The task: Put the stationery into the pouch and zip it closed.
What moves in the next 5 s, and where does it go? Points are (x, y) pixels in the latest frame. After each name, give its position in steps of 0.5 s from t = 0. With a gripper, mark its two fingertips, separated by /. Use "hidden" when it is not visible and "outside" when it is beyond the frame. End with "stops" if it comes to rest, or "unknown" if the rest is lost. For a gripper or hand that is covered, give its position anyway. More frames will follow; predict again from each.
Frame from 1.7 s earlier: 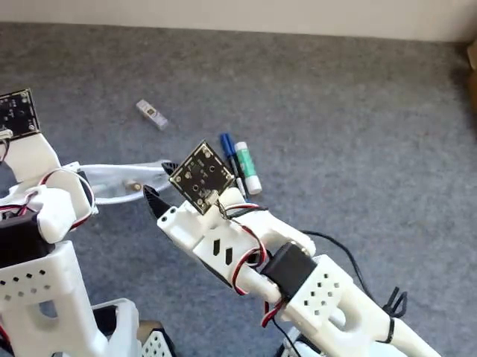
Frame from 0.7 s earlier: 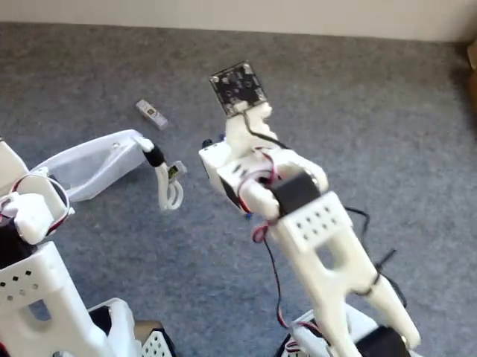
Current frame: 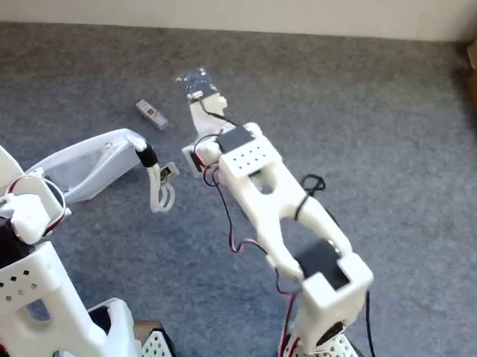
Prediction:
blue marker pen: hidden hidden hidden (235, 175) (231, 174) (227, 174) (224, 169) (227, 155) (232, 150) (239, 140) (261, 157)
right gripper: (203, 157)/(228, 147) (212, 157)/(234, 149) (221, 157)/(240, 150) (226, 156)/(243, 151) (220, 154)/(235, 149) (214, 151)/(226, 147) (210, 144)/(220, 141) (212, 128)/(223, 124) (216, 120)/(227, 116) (224, 108)/(236, 104) (236, 110)/(248, 104)

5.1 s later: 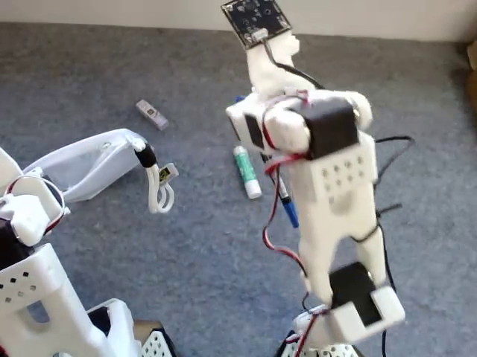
white mesh zipper pouch: (88, 165) (90, 166) (100, 166) (110, 167) (110, 167) (110, 167) (111, 169) (112, 171) (113, 173) (111, 172) (107, 169)
blue marker pen: (268, 163) (234, 198) (210, 208) (185, 192) (155, 172) (137, 154) (131, 157) (122, 171) (119, 181) (116, 182) (110, 181)
left gripper: (41, 182)/(47, 177) (45, 181)/(51, 176) (57, 176)/(63, 171) (69, 171)/(75, 166) (69, 171)/(75, 166) (69, 171)/(75, 166) (69, 171)/(75, 166) (69, 172)/(75, 166) (70, 173)/(76, 168) (68, 174)/(74, 169) (63, 176)/(69, 171)
right gripper: (239, 112)/(252, 105) (202, 141)/(220, 132) (186, 149)/(207, 140) (176, 147)/(200, 136) (156, 139)/(183, 126) (138, 125)/(166, 113) (126, 134)/(149, 122) (110, 163)/(124, 151) (108, 184)/(126, 158) (131, 175)/(157, 146) (164, 156)/(196, 131)

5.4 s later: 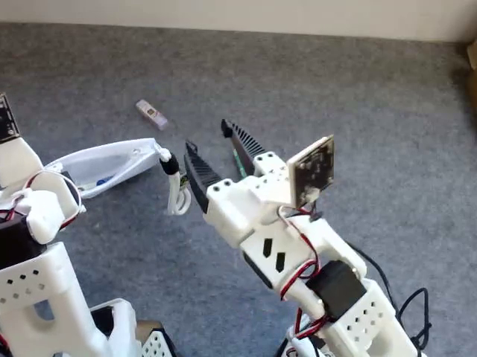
white mesh zipper pouch: (104, 167) (91, 166) stops
blue marker pen: (107, 179) (83, 183) stops
green and white glue stick: (247, 172) hidden hidden hidden hidden hidden hidden (239, 172) (233, 162) (232, 152) (233, 167)
left gripper: (60, 177)/(66, 172) (46, 181)/(52, 176) stops
right gripper: (188, 141)/(224, 120) (189, 126)/(226, 116) (201, 128)/(238, 128) (213, 146)/(247, 144) (218, 149)/(250, 147) (223, 153)/(253, 150) (227, 160)/(251, 157) (228, 164)/(246, 161) (223, 154)/(241, 151) (222, 144)/(240, 141) (220, 158)/(238, 151)

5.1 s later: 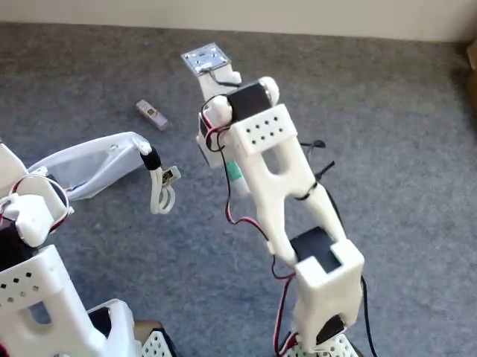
white mesh zipper pouch: (90, 166) (90, 166) (90, 166) (100, 168) (110, 170) (110, 170) (110, 170) (110, 170) (105, 167) (96, 164) (74, 181)
blue marker pen: (81, 184) (81, 184) (81, 184) (92, 184) (104, 184) (103, 184) (102, 184) (101, 185) (98, 184) (89, 182) (71, 197)
green and white glue stick: (233, 170) (236, 179) (206, 160) (180, 165) (154, 170) (121, 161) (111, 159) (119, 173) (118, 169) (112, 163) (90, 181)
left gripper: (45, 181)/(51, 176) (45, 181)/(51, 176) (45, 181)/(51, 176) (57, 178)/(63, 173) (69, 175)/(75, 170) (69, 175)/(75, 170) (69, 175)/(75, 170) (69, 175)/(75, 170) (64, 175)/(69, 170) (52, 176)/(58, 171) (35, 197)/(41, 192)
right gripper: (219, 161)/(238, 153) (216, 170)/(236, 158) (184, 154)/(208, 141) (158, 158)/(183, 144) (131, 163)/(157, 146) (102, 158)/(125, 140) (92, 159)/(110, 140) (101, 163)/(124, 129) (119, 177)/(142, 141) (145, 181)/(167, 147) (154, 168)/(180, 146)

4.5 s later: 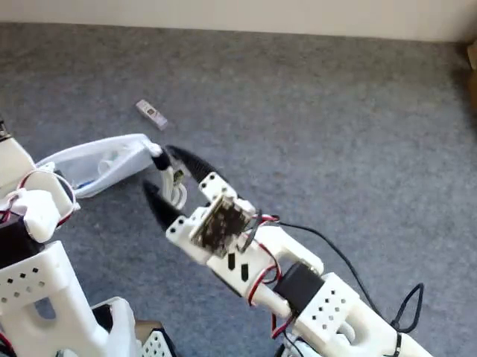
white mesh zipper pouch: (96, 164) (74, 181) (62, 186) (60, 186) (60, 186) (59, 186) (59, 186) (59, 186) (59, 186) (61, 186) (73, 183)
blue marker pen: (89, 182) (71, 197) (61, 202) (60, 203) (60, 203) (59, 203) (59, 202) (59, 202) (59, 202) (61, 201) (71, 197)
green and white glue stick: (112, 163) (90, 181) (77, 188) (75, 188) (75, 188) (75, 188) (75, 187) (75, 187) (75, 187) (77, 186) (88, 183)
small lilac eraser: (152, 115) (152, 115) hidden (152, 115) (152, 115) (152, 118) (157, 128) hidden hidden (205, 193) (207, 192)
left gripper: (52, 176)/(58, 171) (35, 197)/(41, 192) (24, 204)/(30, 199) (22, 205)/(28, 199) (22, 205)/(28, 199) (22, 205)/(28, 199) (22, 205)/(28, 199) (22, 205)/(28, 199) (22, 205)/(28, 199) (25, 204)/(31, 199) (37, 201)/(43, 195)
right gripper: (145, 181)/(167, 147) (154, 168)/(180, 146) (150, 145)/(175, 129) (147, 127)/(169, 113) (147, 126)/(165, 113) (147, 130)/(162, 117) (159, 141)/(171, 132) (188, 174)/(200, 166) (203, 198)/(215, 189) (194, 192)/(205, 183) (196, 192)/(208, 182)

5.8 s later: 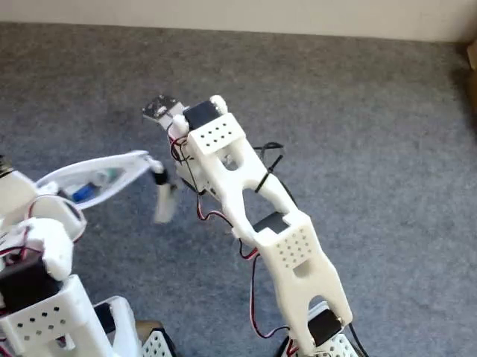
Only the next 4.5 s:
white mesh zipper pouch: (92, 180) (130, 179) stops
blue marker pen: (88, 190) (123, 184) (123, 184) (123, 184) (122, 184) (122, 185) (121, 185) (121, 185) (121, 186) (117, 188)
green and white glue stick: (106, 177) (144, 176) (144, 176) (144, 176) (143, 176) hidden (142, 176) hidden hidden (147, 176)
small lilac eraser: (212, 190) (235, 186) (252, 187) (218, 169) (173, 169) (145, 167) (142, 167) (142, 169) (139, 172) (142, 178)
left gripper: (57, 196)/(63, 190) (90, 188)/(96, 183) stops
right gripper: (200, 190)/(212, 180) (221, 185)/(234, 174) (235, 181)/(251, 170) (199, 163)/(222, 151) (155, 165)/(179, 153) (129, 165)/(151, 151) (126, 166)/(145, 150) (125, 168)/(141, 152) (122, 170)/(138, 149) (124, 173)/(155, 132)

